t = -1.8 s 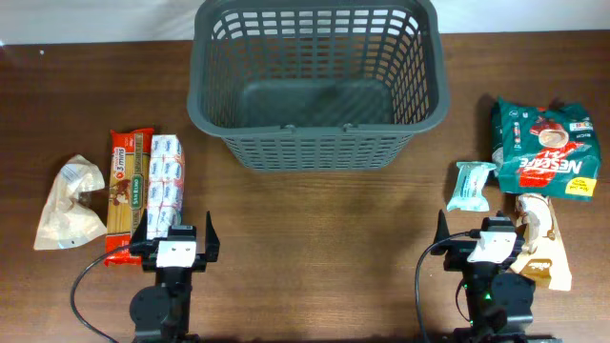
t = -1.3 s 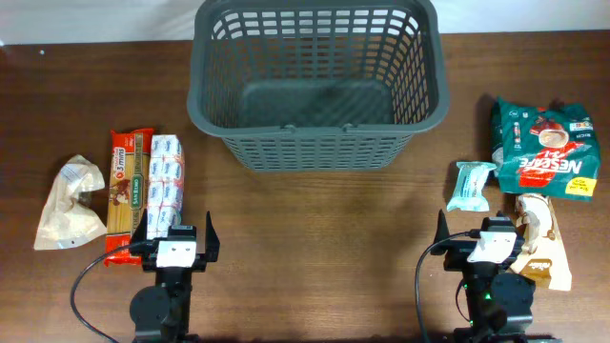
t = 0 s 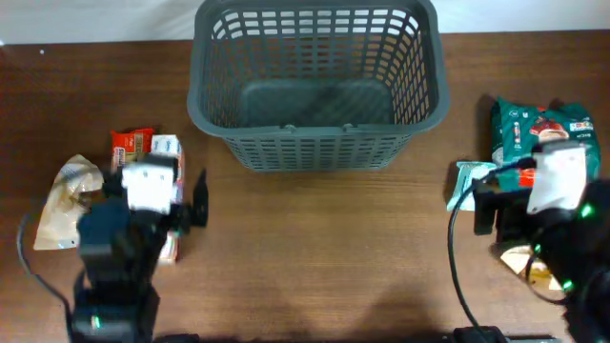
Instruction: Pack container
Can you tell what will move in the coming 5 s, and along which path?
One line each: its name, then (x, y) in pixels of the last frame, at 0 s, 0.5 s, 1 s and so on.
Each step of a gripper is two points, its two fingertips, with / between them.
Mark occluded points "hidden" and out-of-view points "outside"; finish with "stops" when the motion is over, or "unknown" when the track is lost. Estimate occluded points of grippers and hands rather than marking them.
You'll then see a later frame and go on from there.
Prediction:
green Nescafe bag: (545, 150) (545, 150) (545, 150) (545, 150) (545, 150) (545, 150) (545, 150) (546, 150) (547, 151) (584, 95) (495, 63)
robot's left gripper: (141, 158)/(201, 167) (165, 152)/(215, 160) (173, 141)/(220, 147) (173, 141)/(220, 147) (181, 172)/(225, 177) (128, 161)/(177, 159) (103, 171)/(153, 166) stops
robot's right gripper: (473, 180)/(541, 169) (527, 102)/(598, 112) (489, 127)/(538, 134) (496, 137)/(543, 144) (501, 139)/(549, 147) (500, 137)/(547, 145) (495, 133)/(541, 142) (514, 147)/(516, 147) (515, 150)/(518, 151) (577, 69)/(581, 70) (486, 22)/(491, 21)

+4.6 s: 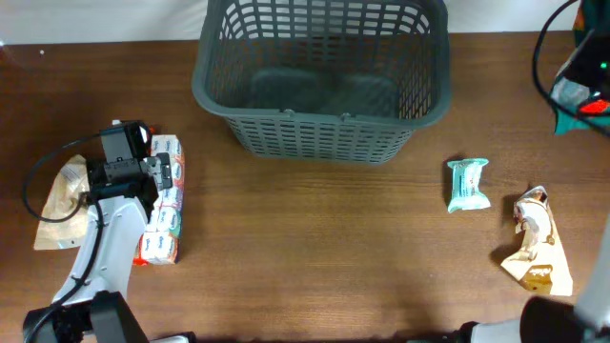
green Nescafe bag: (596, 76) (458, 59) (352, 54) (333, 84) (327, 95) stops
cream and brown pouch: (539, 246) (539, 246) (539, 246) (539, 246) (539, 246) (539, 246) (539, 246) (539, 246) (541, 235) (556, 192) (472, 107)
robot's right gripper: (594, 54)/(598, 56) (436, 21)/(440, 20) (332, 68)/(334, 67) (312, 95)/(337, 81) (443, 34)/(498, 23) (576, 151)/outside (515, 208)/(558, 219) (514, 222)/(555, 234) (538, 230)/(539, 230) (569, 158)/(569, 158) (516, 30)/(516, 30)

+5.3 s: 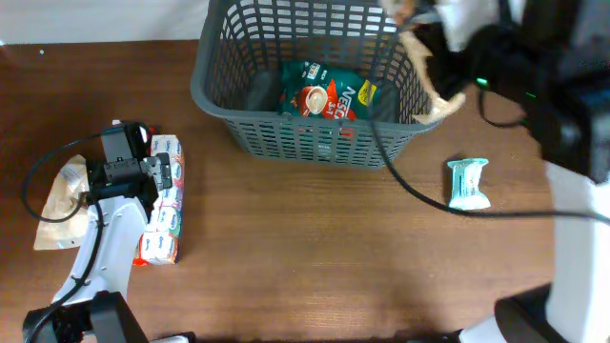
cream and brown pouch: (423, 59) (396, 80) (370, 100) (354, 112) stops
small teal packet: (468, 185) (468, 185) (468, 185) (468, 185) (468, 185) (468, 185) (478, 174) (527, 84) (434, 49) (351, 66) (362, 91)
robot's right gripper: (412, 28)/(412, 28) (341, 58)/(341, 58) (331, 81)/(345, 64) (485, 10)/outside (529, 145)/(558, 153) (463, 178)/(491, 183) (461, 185)/(462, 186) (532, 76)/(535, 76) (381, 33)/(383, 32) (350, 75)/(351, 75) (349, 90)/(370, 76)

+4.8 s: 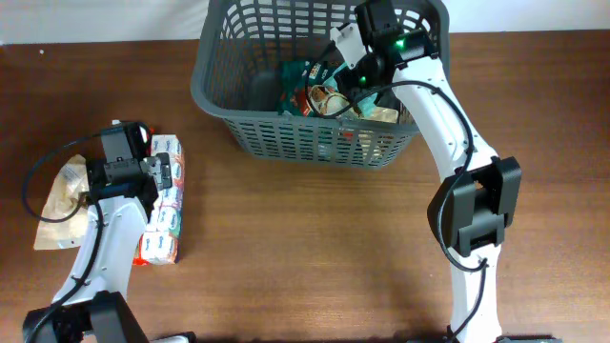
small teal packet: (352, 90) (378, 93) stops
tissue multipack: (163, 199) (163, 199) (163, 199) (163, 199) (163, 199) (163, 199) (154, 178) (138, 144) (126, 116) hidden (305, 59)
robot's left gripper: (102, 172)/(152, 166) (102, 172)/(152, 167) (102, 172)/(152, 166) (122, 132)/(172, 131) (87, 147)/(141, 137) (127, 171)/(173, 163) (160, 171)/(199, 172) (174, 173)/(181, 172) (98, 34)/(111, 35) outside (339, 50)/(339, 61)
robot's right gripper: (342, 90)/(359, 77) (415, 22)/(457, 5) (574, 39)/outside (556, 61)/outside stops

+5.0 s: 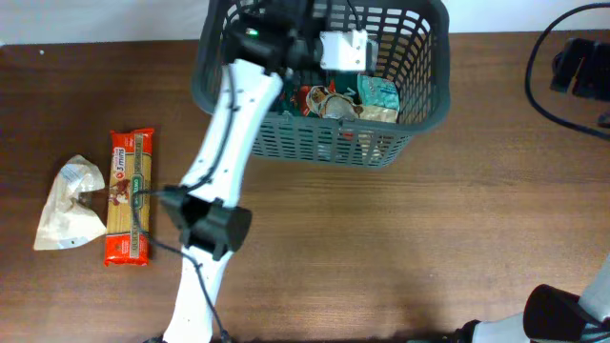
tissue multipack: (305, 59) (309, 89) (306, 87) (305, 87) (305, 87) (305, 87) (305, 87) (305, 87) (305, 87) (305, 88) (305, 94)
red spaghetti packet: (129, 196) (129, 196) (129, 196) (129, 196) (129, 196) (129, 196) (131, 193) (110, 131) (153, 35) (311, 29) (315, 87)
robot's left gripper: (339, 50)/(339, 61) (327, 33)/(338, 83) outside/(148, 33) (84, 156)/(138, 159) (119, 196)/(162, 194) (116, 199)/(158, 196) (127, 198)/(140, 196) (116, 139)/(118, 139) outside (312, 33)/(313, 39) (314, 67)/(314, 90)

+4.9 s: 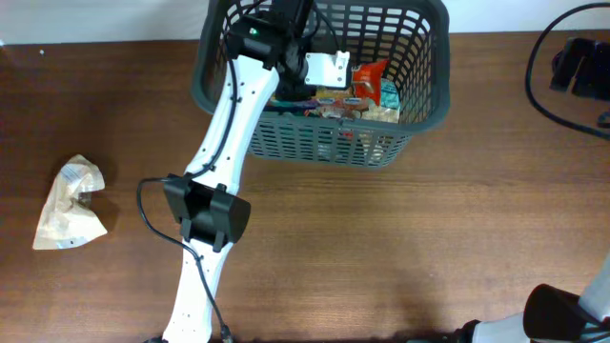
red spaghetti packet: (315, 86) (315, 91) (309, 120) (307, 131) stops
crumpled beige bag: (70, 207) (70, 207) (70, 207) (69, 207) (67, 208) (66, 209) (75, 158) (87, 94) (99, 30) (265, 15) (306, 56)
robot's left gripper: (314, 71)/(313, 89) (293, 25)/(305, 63) (79, 42)/(129, 74) (46, 174)/(95, 173) (60, 202)/(101, 195) (64, 215)/(90, 212) (75, 213)/(75, 213) (54, 136)/(54, 136) (96, 11)/(96, 11) outside (297, 47)/(298, 49)

